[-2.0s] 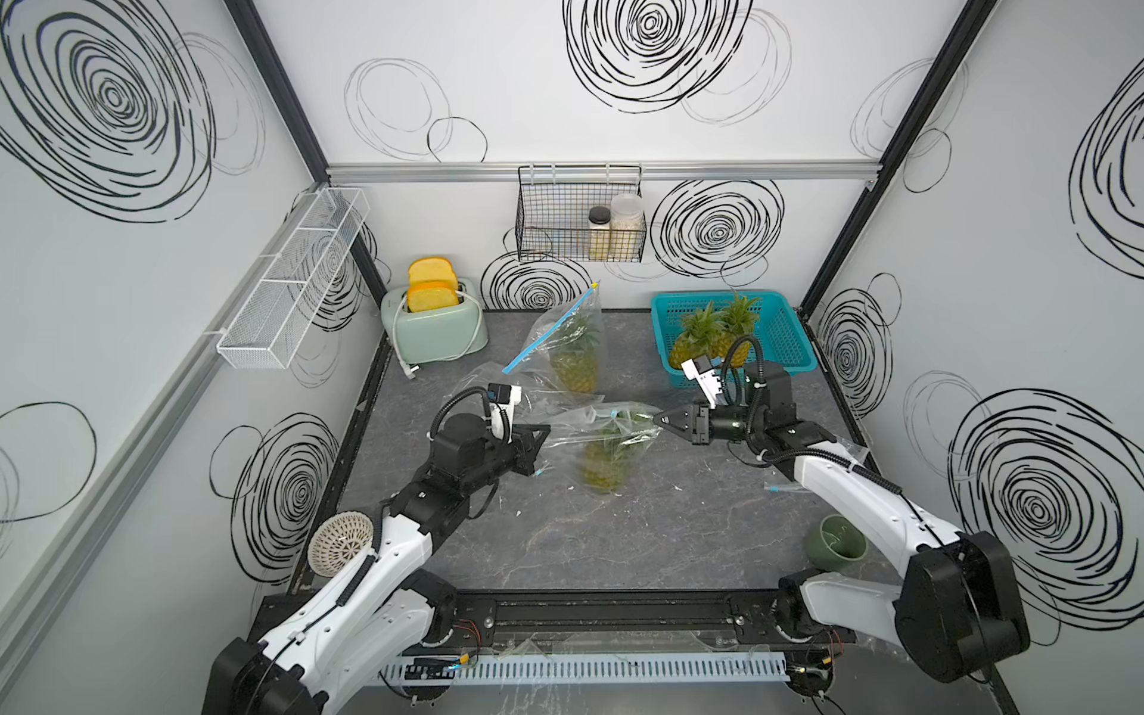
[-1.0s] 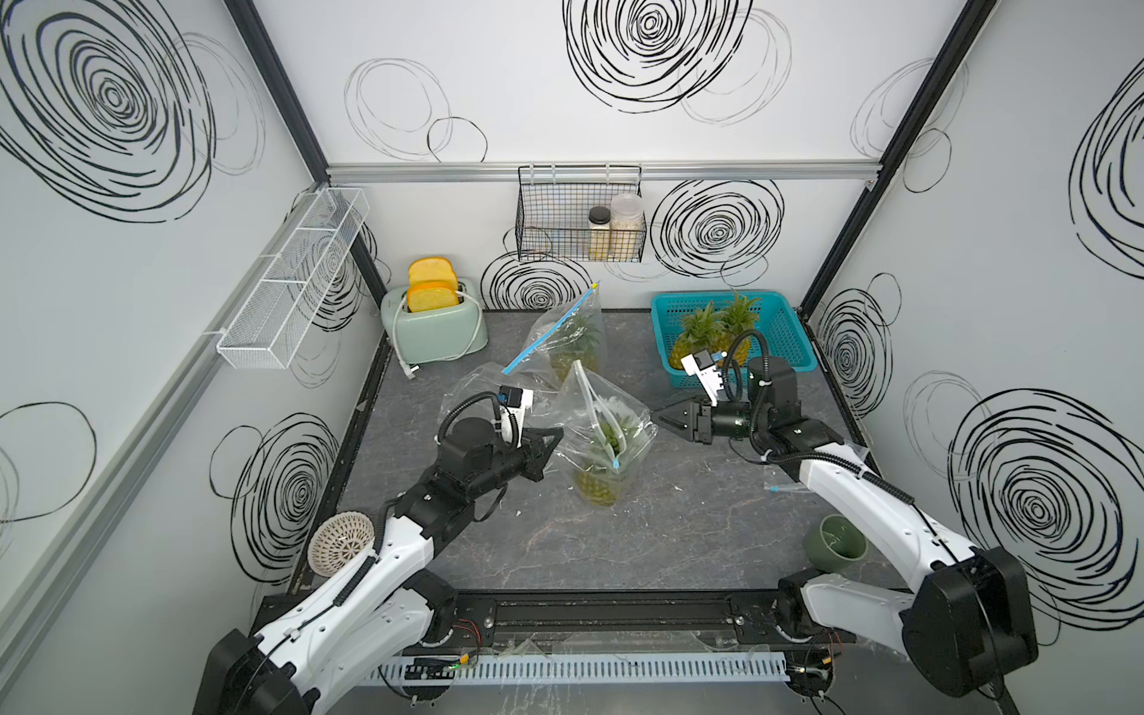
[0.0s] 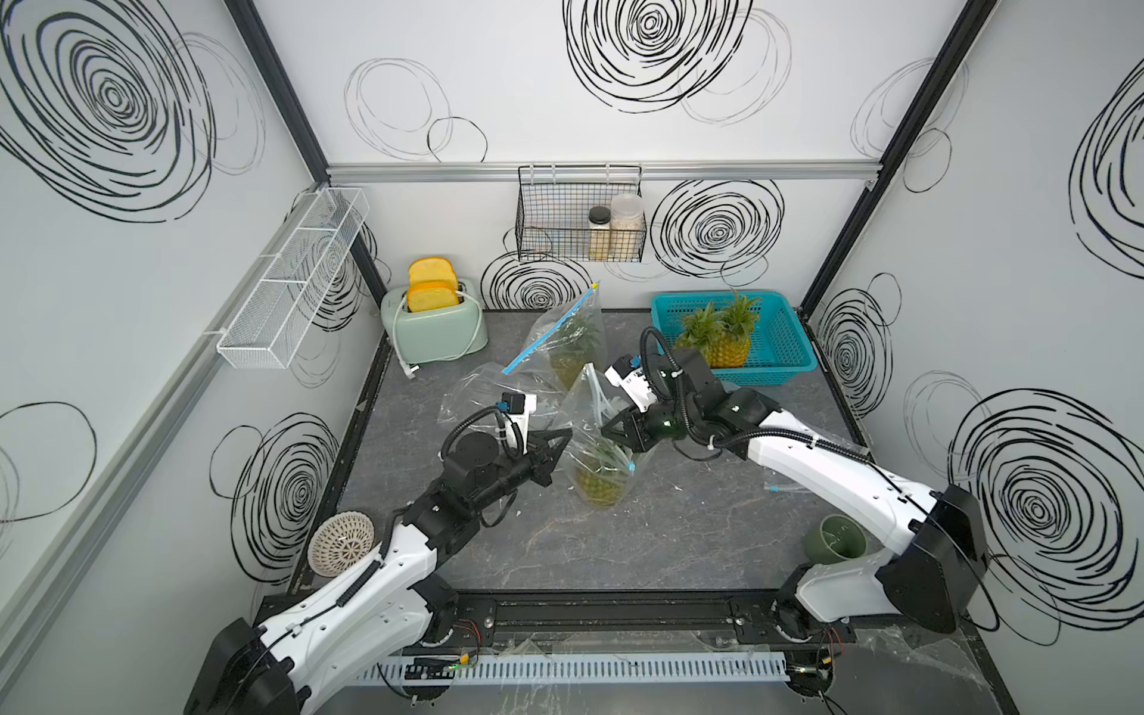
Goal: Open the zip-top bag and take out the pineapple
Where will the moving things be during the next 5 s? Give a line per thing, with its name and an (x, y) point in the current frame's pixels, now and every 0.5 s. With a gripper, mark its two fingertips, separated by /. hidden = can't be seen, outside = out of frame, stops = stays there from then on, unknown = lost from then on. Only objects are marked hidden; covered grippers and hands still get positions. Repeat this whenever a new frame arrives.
pineapple: (602, 463) (604, 463) (604, 461) (606, 461) (611, 452) (631, 400) (625, 399) (609, 401) (605, 400) (611, 394) (631, 381)
clear zip-top bag: (601, 438) (602, 440) (599, 442) (597, 443) (604, 440) (624, 396) (621, 391) (610, 391) (606, 393) (612, 390) (587, 391)
robot's left gripper: (570, 433)/(570, 433) (567, 434)/(568, 434) (565, 438)/(566, 438) (565, 438)/(565, 438) (551, 435)/(574, 443) (558, 471)/(580, 480) (593, 470)/(615, 487) (592, 446)/(618, 465) (602, 442)/(602, 443) (593, 436)/(593, 436) (558, 434)/(558, 434)
robot's right gripper: (602, 433)/(605, 431) (600, 427)/(614, 419) (607, 433)/(624, 423) (612, 441)/(621, 436) (629, 430)/(629, 429) (647, 382)/(648, 382) (641, 377)/(641, 377) (624, 380)/(624, 380) (620, 376)/(621, 376) (623, 374)/(623, 374) (646, 356)/(646, 356)

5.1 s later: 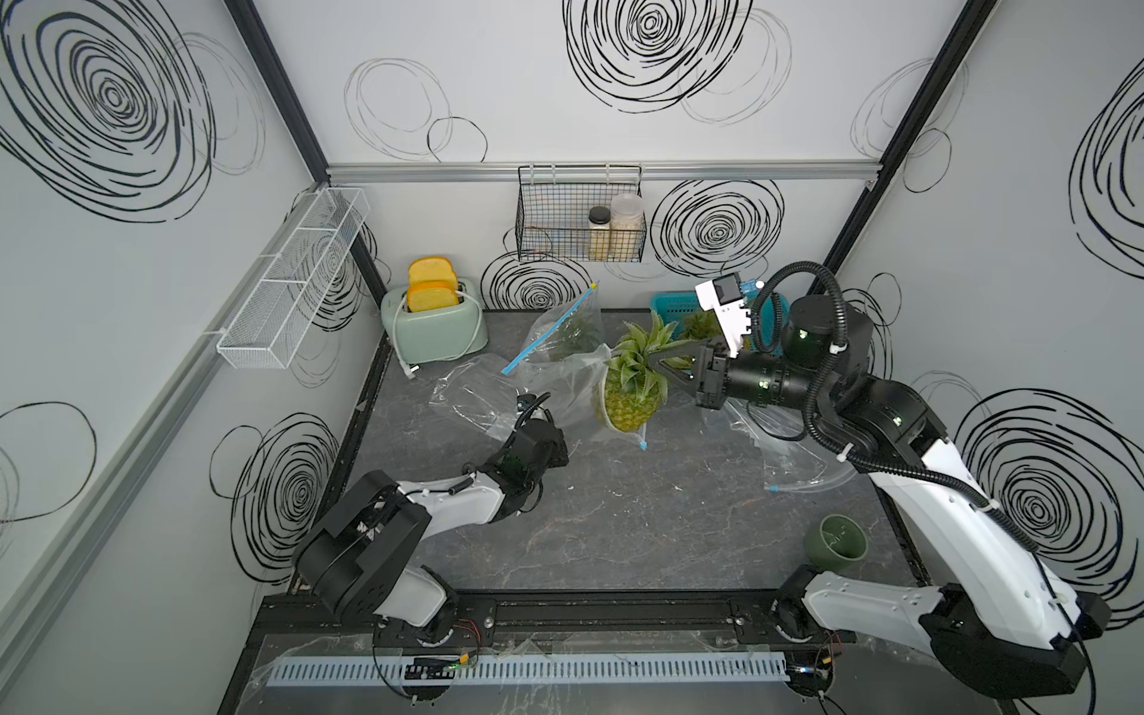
pineapple: (635, 379) (647, 388) (669, 404) (678, 417) (683, 421) (684, 415) (685, 409) (685, 406) (685, 402) stops
clear zip-top bag: (583, 391) (568, 395) (572, 400) (566, 409) (556, 435) (556, 453) (556, 472) (549, 472) (551, 486) (537, 499) (527, 503)
crumpled empty clear bag: (495, 399) (484, 393) (473, 387) (471, 384) (471, 383) (475, 385) (479, 388) stops
robot's left gripper: (554, 433)/(554, 433) (530, 428)/(531, 428) (515, 418)/(515, 418) (502, 414)/(502, 413) (487, 430)/(488, 430) (494, 452)/(495, 451) (468, 475)/(491, 442) (455, 453)/(486, 419) (454, 433)/(490, 405) (492, 414)/(501, 411) (516, 455)/(519, 454)
robot's right gripper: (649, 358)/(649, 357) (662, 364)/(662, 364) (682, 381)/(683, 381) (689, 399)/(689, 399) (696, 396)/(697, 396) (697, 390)/(697, 390) (699, 388)/(700, 388) (698, 385)/(699, 385) (699, 381)/(700, 381) stops

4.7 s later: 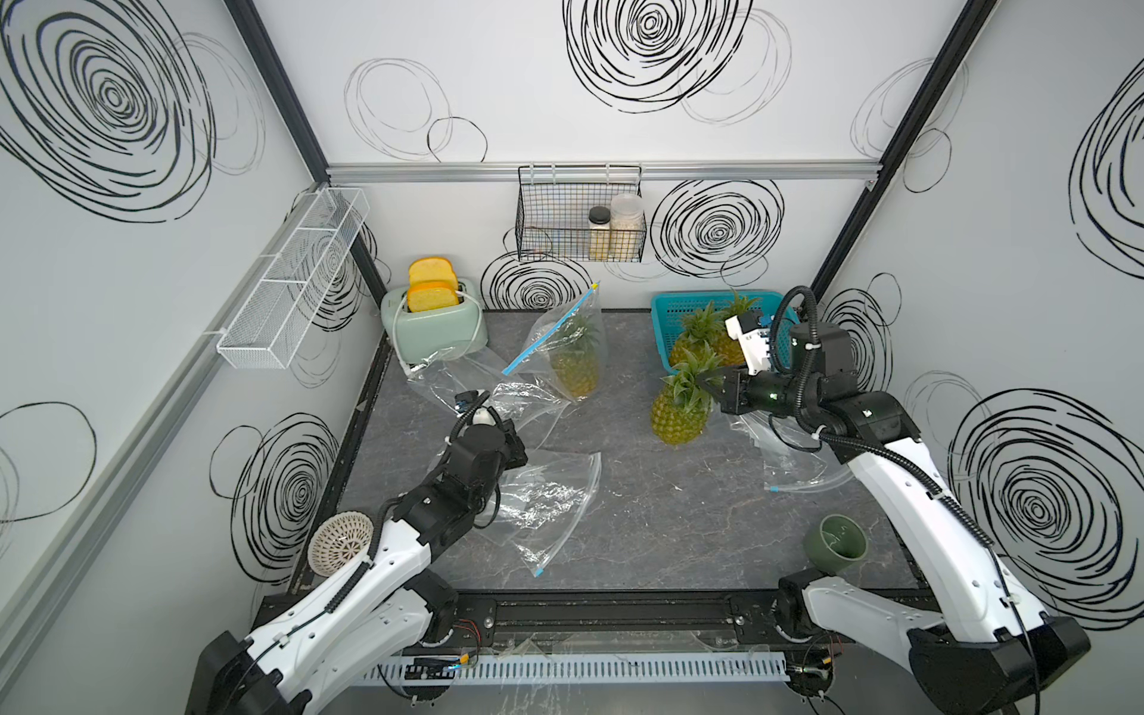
pineapple: (685, 400) (688, 393) (717, 365) (745, 336) (770, 324) (791, 316) (790, 325) (786, 331) (784, 329) (775, 323) (764, 314)
robot's left gripper: (509, 425)/(512, 424) (515, 462)/(516, 461) (514, 458)/(515, 458) (516, 456)/(517, 456) (519, 455)/(519, 455) (522, 456)/(522, 456) (524, 454)/(524, 454) (525, 450)/(525, 450) (526, 449)/(526, 449) stops
robot's right gripper: (698, 378)/(699, 378) (700, 374)/(700, 374) (708, 366)/(708, 365) (758, 313)/(759, 313) (803, 288)/(804, 288) (809, 291)/(809, 291) (807, 302)/(808, 302) (804, 310)/(805, 310) (795, 313)/(795, 313) (780, 311)/(780, 311) (773, 287)/(774, 287)

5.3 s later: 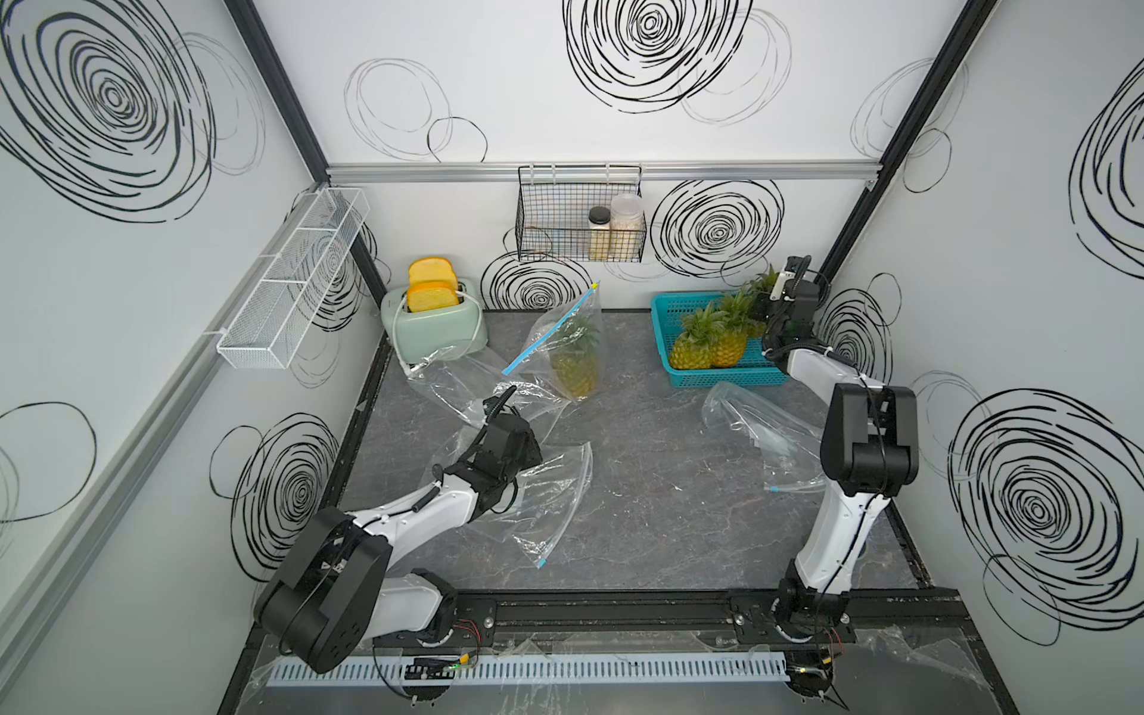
zip-top bag with blue seal: (561, 347) (561, 347) (561, 347) (561, 347) (561, 347) (561, 347) (568, 350) (585, 357) (612, 394) (638, 440) (629, 443)
pineapple: (574, 359) (574, 359) (574, 359) (574, 359) (574, 359) (574, 359) (578, 360) (589, 363) (614, 402) (640, 453) (631, 457)
robot's left gripper: (527, 441)/(528, 441) (526, 441)/(526, 441) (525, 440)/(527, 439) (514, 424)/(532, 420) (498, 359)/(541, 359) (537, 289)/(576, 307) (558, 317)/(580, 330) (589, 331)/(590, 331) (632, 352)/(632, 353) (630, 422)/(631, 423) (613, 419)/(618, 428)
robot's right gripper: (770, 287)/(770, 287) (763, 284)/(775, 287) (760, 282)/(784, 288) (766, 278)/(792, 285) (750, 277)/(782, 283) (719, 316)/(751, 314) (704, 339)/(735, 337) (706, 347)/(737, 346) (724, 351)/(756, 350) (730, 366)/(762, 364) (716, 376)/(745, 371)

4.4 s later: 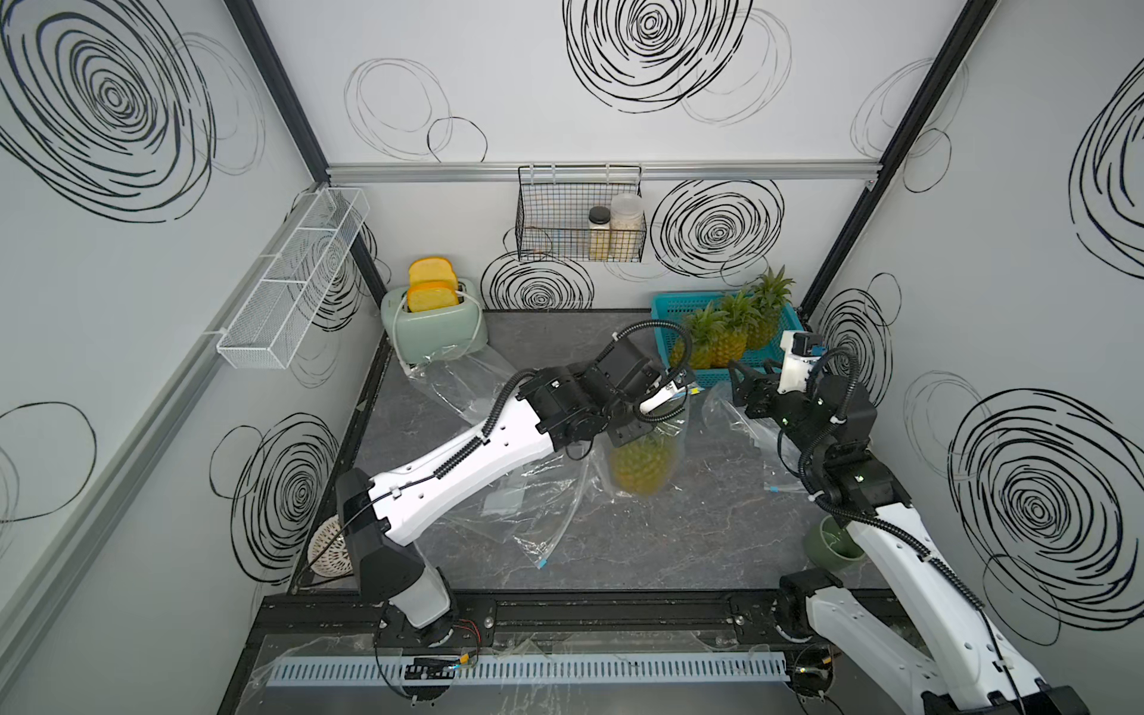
clear zip-top bag: (509, 497) (502, 498) (495, 500) (490, 500) stops
zip-top bag with blue seal: (640, 440) (631, 442) (622, 445) (615, 445) (615, 442) (615, 442) (612, 441) (608, 439) stops
pineapple: (642, 452) (633, 456) (623, 460) (617, 461) (618, 458) (618, 458) (616, 457) (612, 456) stops
robot's left gripper: (639, 402)/(640, 403) (615, 425)/(617, 429) (616, 411)/(622, 422) (620, 407)/(624, 415) (619, 401)/(622, 406) (622, 404)/(622, 406) (625, 400)/(625, 402) (616, 392)/(616, 393) (616, 395)/(617, 396) (613, 392)/(613, 394) (609, 375)/(615, 397)
robot's right gripper: (730, 363)/(763, 361) (720, 373)/(750, 369) (688, 399)/(710, 386) (678, 408)/(697, 392) (668, 408)/(685, 388) (664, 402)/(677, 379) (664, 400)/(675, 375) (667, 401)/(676, 381) (659, 393)/(668, 374) (660, 379)/(661, 376) (661, 384)/(661, 384)

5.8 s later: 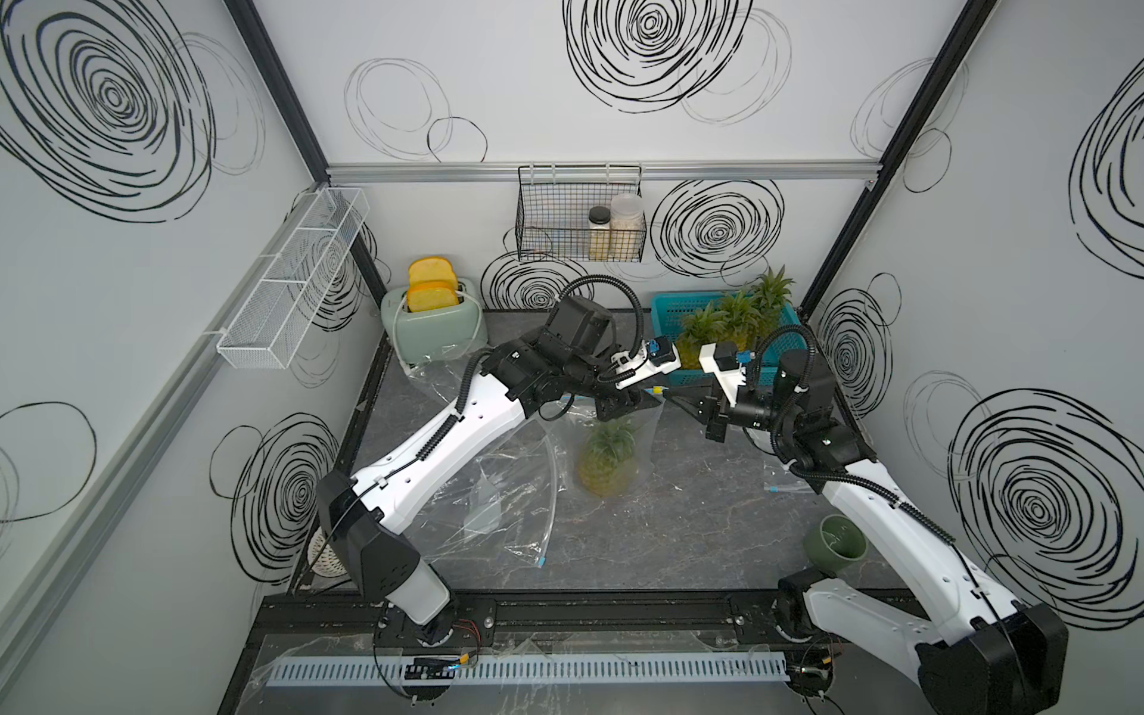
zip-top bag with blue seal: (604, 438) (604, 438) (606, 440) (605, 440) (598, 440) (591, 441) (599, 440) (599, 440) (607, 439) (622, 436) (630, 431)
pineapple: (606, 456) (608, 456) (608, 458) (608, 457) (606, 454) (605, 453) (606, 456) (606, 456) (614, 453) (627, 449) (636, 444)
robot's left gripper: (654, 383)/(659, 405) (659, 388)/(661, 396) (661, 392)/(661, 396) (658, 389)/(659, 392) (618, 383)/(620, 386) (619, 390)/(621, 394) (636, 397)/(637, 400) (638, 395)/(639, 398) (639, 386)/(641, 389) (602, 388)/(603, 391) (564, 399)/(566, 402)
robot's right gripper: (663, 394)/(663, 393) (663, 394)/(663, 394) (664, 394)/(664, 394) (667, 390)/(667, 390) (685, 375)/(685, 375) (671, 390)/(677, 378) (649, 400)/(651, 385) (641, 394)/(641, 393) (654, 383)/(654, 383) (694, 369)/(694, 369) (703, 369)/(703, 368)

